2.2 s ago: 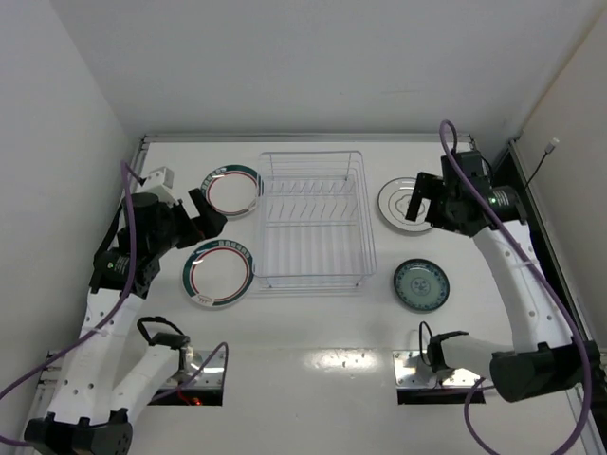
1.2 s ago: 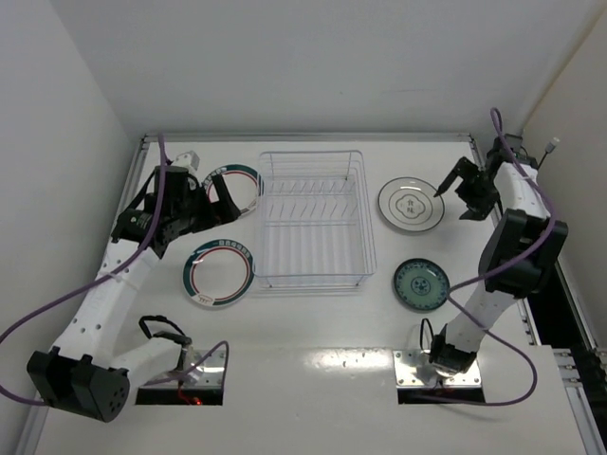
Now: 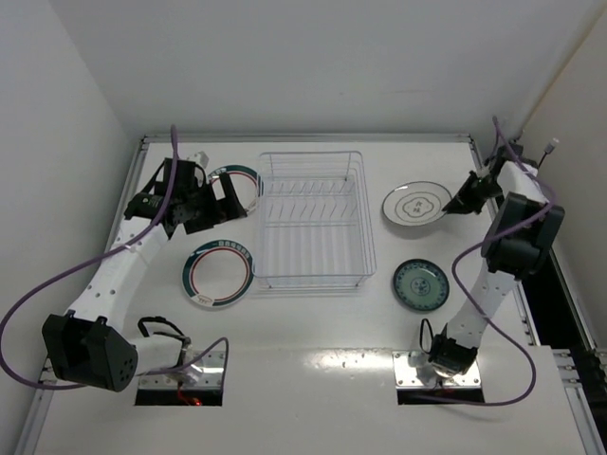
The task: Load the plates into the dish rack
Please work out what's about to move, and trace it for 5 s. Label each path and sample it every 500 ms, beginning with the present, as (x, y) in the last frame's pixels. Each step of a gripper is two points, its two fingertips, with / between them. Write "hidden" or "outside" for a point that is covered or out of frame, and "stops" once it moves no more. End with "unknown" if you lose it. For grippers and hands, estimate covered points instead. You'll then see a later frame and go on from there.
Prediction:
white plate with thin dark rim: (416, 203) (438, 156) (388, 154) (373, 169) (361, 180) (350, 189) stops
small blue-green patterned plate: (421, 284) (421, 284) (421, 284) (421, 284) (421, 284) (421, 284) (421, 284) (421, 284) (412, 277) (415, 250) (423, 197)
robot's right gripper: (446, 210)/(446, 210) (474, 155)/(474, 156) (418, 155)/(418, 155) (400, 173)/(400, 173) (380, 169)/(380, 169) (355, 186)/(366, 185) (421, 195)/(458, 208) (443, 272)/(466, 297) (416, 298)/(419, 304) (436, 266)/(436, 266) (448, 218)/(448, 218)

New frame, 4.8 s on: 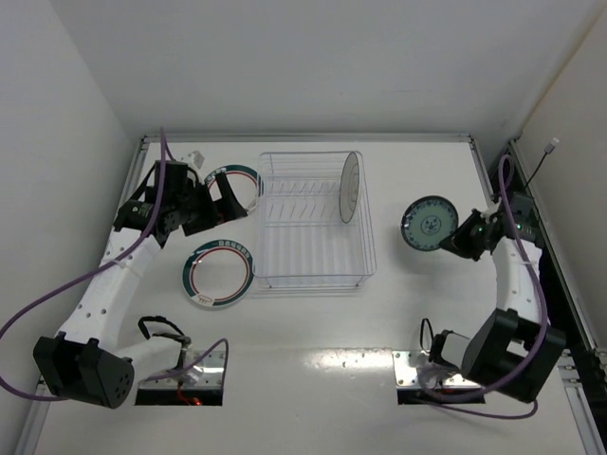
small blue-green patterned plate: (430, 223) (417, 170) (354, 151) (345, 159) (342, 176) (341, 174) (340, 175) (337, 193) stops
robot's left gripper: (216, 223)/(246, 213) (210, 222)/(241, 211) (208, 225)/(240, 215) (207, 228)/(239, 219) (206, 230)/(238, 221) (205, 236)/(238, 227) (205, 237)/(237, 229) (203, 238)/(236, 230) (189, 244)/(223, 233) (188, 250)/(213, 229) (193, 229)/(214, 207)
robot's right gripper: (442, 243)/(442, 244) (433, 193)/(433, 193) (375, 162)/(375, 162) (363, 170)/(363, 170) (357, 188)/(357, 188) (357, 185)/(357, 185) (355, 186)/(355, 186) (335, 214)/(340, 214) (325, 178)/(343, 180) (304, 205)/(304, 205) (318, 195)/(318, 195)

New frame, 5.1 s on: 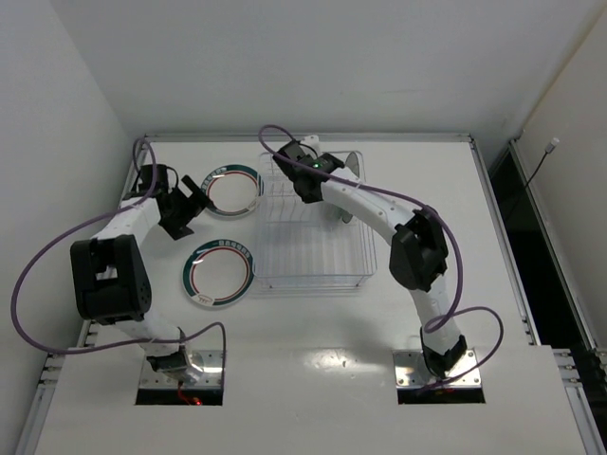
plate with green and red rim: (232, 190) (232, 190) (232, 190) (232, 187) (228, 176) (221, 148) (267, 184) (290, 199) (342, 139) (336, 181) (329, 188)
robot's left gripper: (194, 230)/(215, 208) (200, 229)/(219, 206) (202, 230)/(220, 208) (210, 207)/(215, 199) (199, 191)/(199, 191) (184, 155)/(184, 155) (236, 194)/(236, 194) (258, 214)/(263, 209) (224, 225)/(252, 207) (182, 248)/(214, 225) (178, 258)/(210, 236)
robot's right gripper: (322, 194)/(322, 194) (336, 186)/(336, 186) (328, 175)/(328, 175) (363, 172)/(363, 172) (378, 186)/(378, 186) (321, 215)/(343, 211) (304, 210)/(311, 217) (309, 207)/(309, 207) (359, 147)/(360, 147) (357, 180)/(358, 180) (340, 189)/(340, 189)

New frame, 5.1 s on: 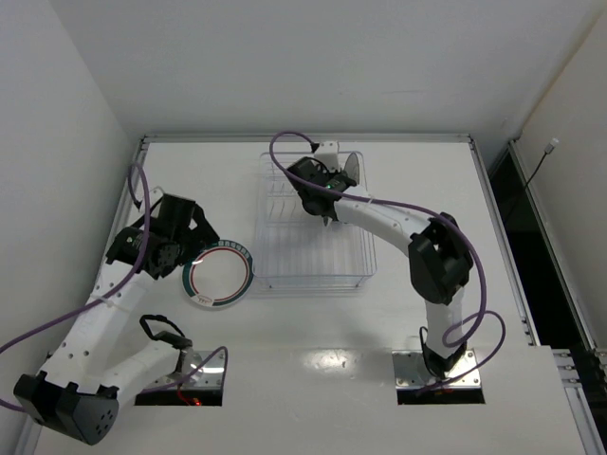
plate with green and red rim: (218, 273) (218, 273) (218, 273) (218, 273) (207, 259) (190, 226) (212, 189) (255, 197) (283, 196) (329, 150) (338, 162)
robot's left gripper: (179, 261)/(211, 239) (191, 307)/(218, 282) (220, 332)/(234, 301) (222, 319)/(229, 296) (215, 290)/(215, 289) (169, 248)/(169, 248) (207, 223)/(207, 223) (229, 220)/(229, 220) (252, 224)/(252, 224) (210, 229)/(231, 211) (200, 245)/(223, 227)
robot's right gripper: (338, 189)/(339, 189) (319, 192)/(347, 192) (324, 155)/(357, 160) (343, 174)/(377, 179) (354, 180)/(389, 184) (332, 199)/(364, 194) (292, 222)/(306, 223) (289, 209)/(302, 215) (294, 210)/(294, 210) (349, 154)/(350, 154) (355, 163)/(356, 163)

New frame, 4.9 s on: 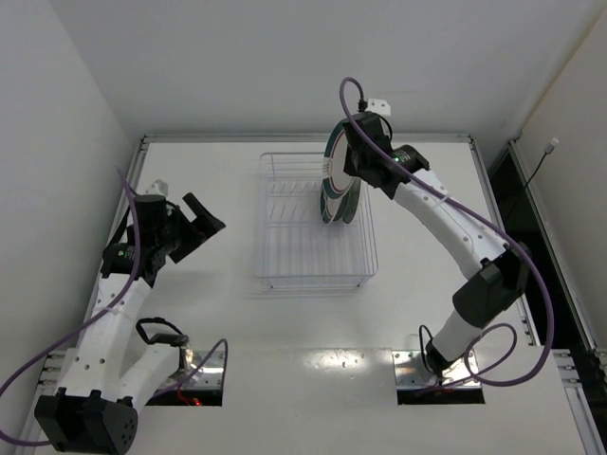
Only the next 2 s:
plate with green and red rim: (340, 158) (329, 176) (321, 174) (318, 189) (316, 189)
robot's right gripper: (356, 161)/(358, 161) (345, 172)/(347, 173) (338, 175)/(339, 175) (329, 189)/(331, 189) (312, 186)/(336, 185)

